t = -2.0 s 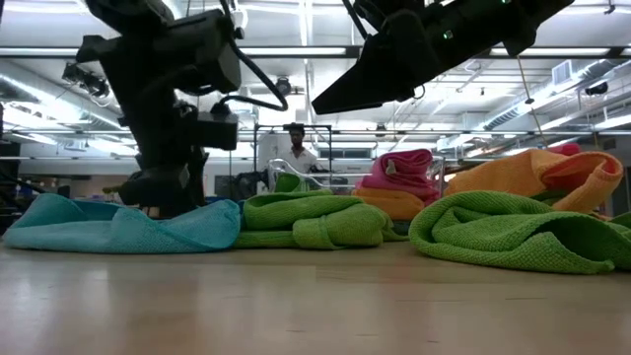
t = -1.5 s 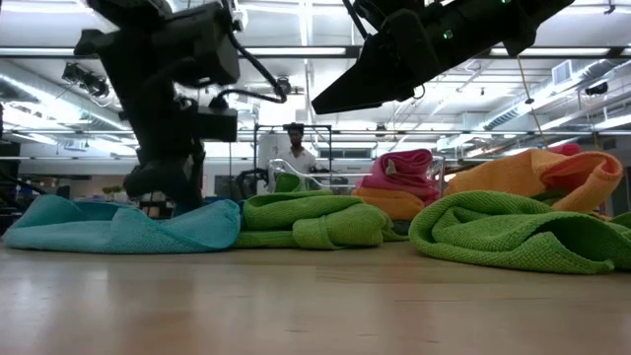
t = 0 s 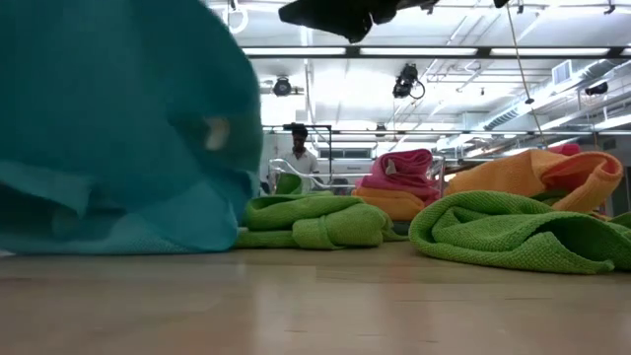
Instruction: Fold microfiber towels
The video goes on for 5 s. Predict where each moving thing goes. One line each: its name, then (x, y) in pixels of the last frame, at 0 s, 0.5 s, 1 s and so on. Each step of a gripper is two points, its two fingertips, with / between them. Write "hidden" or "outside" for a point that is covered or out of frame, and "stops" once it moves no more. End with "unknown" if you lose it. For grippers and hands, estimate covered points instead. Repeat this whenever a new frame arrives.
blue microfiber towel: (113, 133) (74, 121) (115, 112) (205, 89) (241, 49) (259, 27) (311, 15) (343, 28) (358, 73) (336, 161) (329, 177)
robot's left gripper: outside outside outside outside outside outside outside outside outside outside (265, 26)/(266, 27)
robot's right gripper: outside/(281, 17) outside outside outside outside outside (300, 2)/(312, 2) outside outside (361, 49)/(355, 63) (389, 87)/(375, 89)

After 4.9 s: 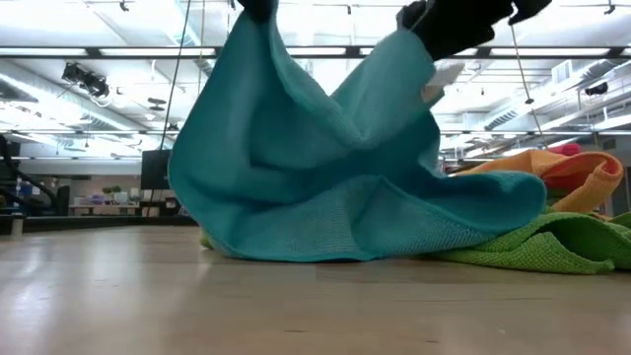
blue microfiber towel: (330, 176) (326, 185) (321, 195) (317, 188) (321, 181) (328, 185) (335, 203) (350, 217) stops
robot's left gripper: (264, 21)/(265, 22) (273, 48)/(274, 50) (278, 73)/(278, 76) (271, 34)/(271, 36) (289, 31)/(290, 32) outside (259, 82)/(259, 85) (293, 47)/(285, 48) (320, 154)/(304, 175) (336, 186)/(317, 203) (340, 182)/(339, 183)
robot's right gripper: (382, 78)/(369, 83) (390, 112)/(378, 109) (398, 88)/(376, 93) (418, 37)/(392, 49) outside (453, 35)/(422, 48) (432, 143)/(409, 140) (441, 118)/(416, 121) (477, 67)/(444, 83) (469, 57)/(440, 74) (464, 57)/(439, 75)

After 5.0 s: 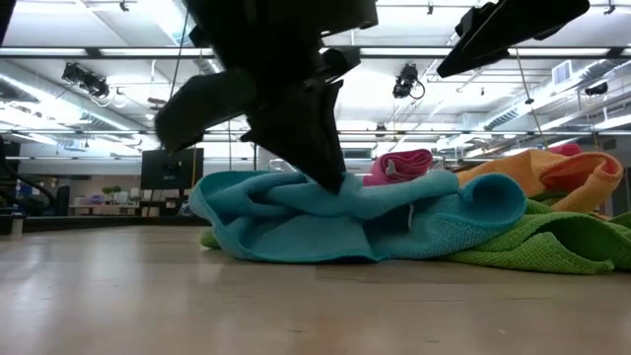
blue microfiber towel: (353, 216) (348, 215) (347, 215) (347, 215) (348, 216) (336, 225) (315, 237) (311, 240) (315, 237) (316, 235) (311, 235)
robot's left gripper: (340, 182)/(339, 183) (264, 151)/(264, 152) (298, 118)/(296, 128) (295, 205)/(281, 219) (288, 251)/(287, 262) (81, 238)/(60, 236) (111, 166)/(32, 165) (171, 254)/(52, 299) (118, 303)/(111, 306) (134, 283)/(129, 285) (133, 281)/(130, 282)
robot's right gripper: (464, 57)/(439, 75) (458, 55)/(434, 73) (457, 71)/(434, 84) (449, 68)/(429, 81) (451, 55)/(429, 72) (458, 51)/(433, 70) (462, 44)/(432, 69) (458, 37)/(430, 64) (476, 54)/(436, 79) (461, 180)/(420, 162) (462, 210)/(436, 192)

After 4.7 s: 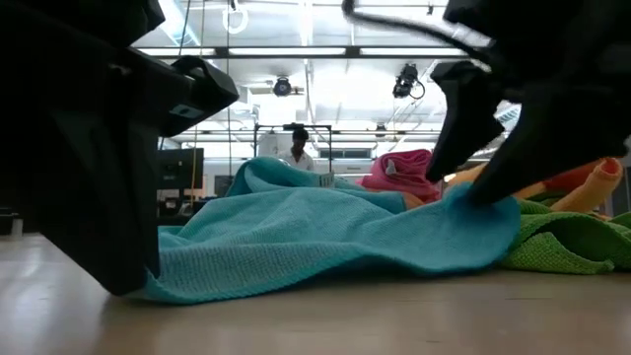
blue microfiber towel: (315, 236) (308, 235) (298, 196) (305, 109) (317, 98) (316, 113) (319, 138) (324, 172) (329, 205) (330, 217) (330, 217)
robot's left gripper: (134, 281)/(128, 284) (136, 279)/(127, 283) (119, 188)/(116, 188) outside outside outside (116, 53)/(114, 52) (177, 153)/(176, 153) (199, 179)/(196, 181) (203, 141)/(179, 141) (185, 144)/(140, 137)
robot's right gripper: (468, 204)/(429, 180) (462, 210)/(447, 200) (455, 142)/(454, 142) outside outside outside (457, 63)/(456, 64) (400, 126)/(400, 126) (393, 140)/(391, 142) (413, 122)/(406, 129) (403, 78)/(396, 89)

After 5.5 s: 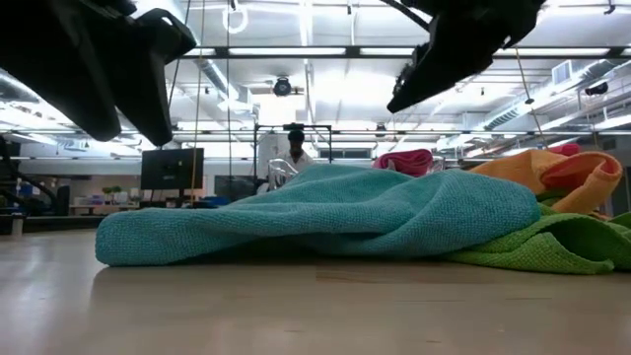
blue microfiber towel: (330, 217) (330, 217) (330, 218) (333, 218) (307, 191) (299, 155) (288, 139) (276, 135) (266, 126) (267, 130) (278, 143)
robot's left gripper: (160, 143)/(107, 137) (152, 180)/(77, 193) (150, 246)/(102, 277) (147, 257)/(143, 261) (181, 96)/(179, 95) (217, 15)/(217, 14) outside outside outside outside (155, 33)/(150, 29)
robot's right gripper: (397, 105)/(390, 111) (387, 86)/(381, 96) (383, 69)/(376, 84) (417, 36)/(395, 61) (387, 77)/(370, 88) (309, 53)/(311, 62) (299, 97)/(300, 104) (358, 180)/(353, 175) (390, 163)/(389, 162) (371, 97)/(370, 97) (440, 117)/(436, 117)

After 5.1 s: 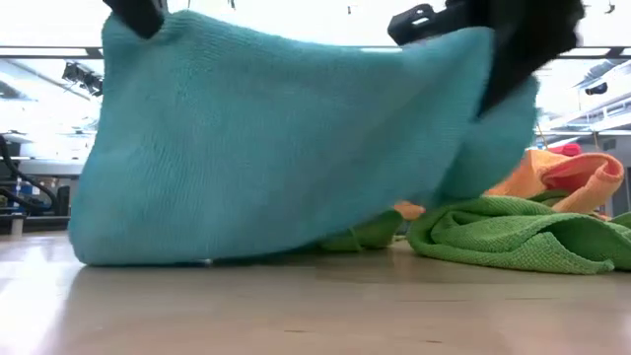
blue microfiber towel: (281, 146) (329, 238) (340, 258) stops
robot's left gripper: (159, 39)/(152, 33) (108, 34)/outside (124, 169)/(100, 174) (110, 190)/(98, 190) (139, 165)/(132, 164) (101, 209)/(89, 206) (140, 246)/(125, 244) (129, 255)/(126, 255) (134, 236)/(130, 234) (149, 229)/(143, 226) (141, 247)/(136, 245)
robot's right gripper: (473, 120)/(462, 121) outside/(559, 141) (545, 114)/(479, 125) (511, 103)/(453, 112) (400, 98)/(370, 105) (363, 101)/(343, 107) (370, 93)/(348, 99) (372, 90)/(349, 97) stops

